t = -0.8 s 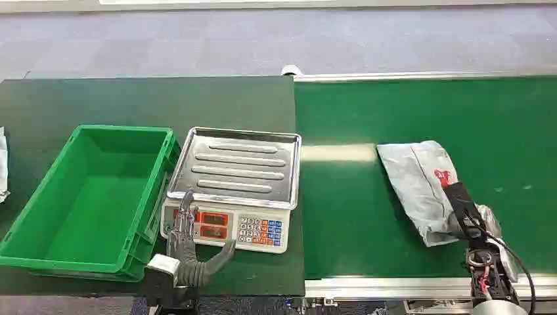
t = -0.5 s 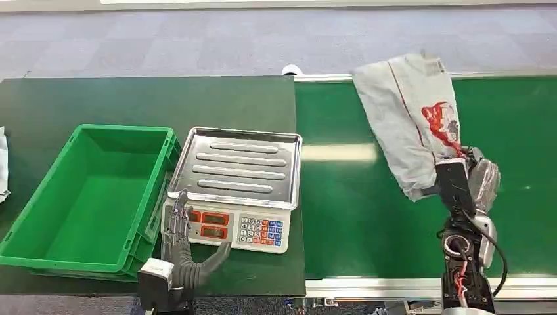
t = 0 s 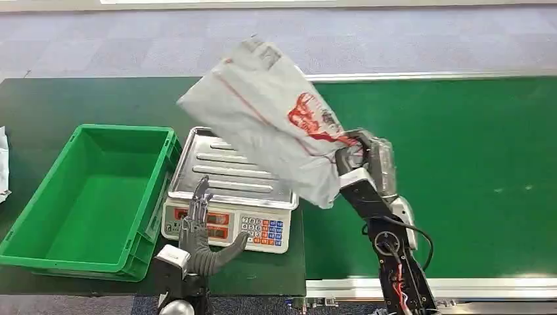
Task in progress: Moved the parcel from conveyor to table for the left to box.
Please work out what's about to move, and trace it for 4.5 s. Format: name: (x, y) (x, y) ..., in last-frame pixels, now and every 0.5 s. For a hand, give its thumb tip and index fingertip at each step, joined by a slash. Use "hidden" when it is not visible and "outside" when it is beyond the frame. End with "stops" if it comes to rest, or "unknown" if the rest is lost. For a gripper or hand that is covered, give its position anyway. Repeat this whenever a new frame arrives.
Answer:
grey plastic parcel with red print: (266, 123) (238, 168) (238, 177) (239, 186) (240, 193) (240, 188) (237, 173) (164, 135) (70, 137) (71, 170)
left robot hand: (246, 233)/(207, 177) (248, 230)/(208, 178) (251, 219)/(226, 164) (254, 209)/(244, 150) (261, 201)/(262, 143) (265, 189)/(268, 165) (247, 153)/(240, 139) (162, 114)/(150, 104) (58, 117)/(46, 108) (101, 167)/(59, 127)
right robot hand: (345, 150)/(346, 136) (305, 179)/(302, 162) (307, 199)/(320, 161) (310, 220)/(338, 161) (307, 239)/(344, 161) (294, 241)/(327, 159) (296, 240)/(334, 160) (303, 237)/(343, 161) (302, 233)/(341, 160) (302, 235)/(339, 168)

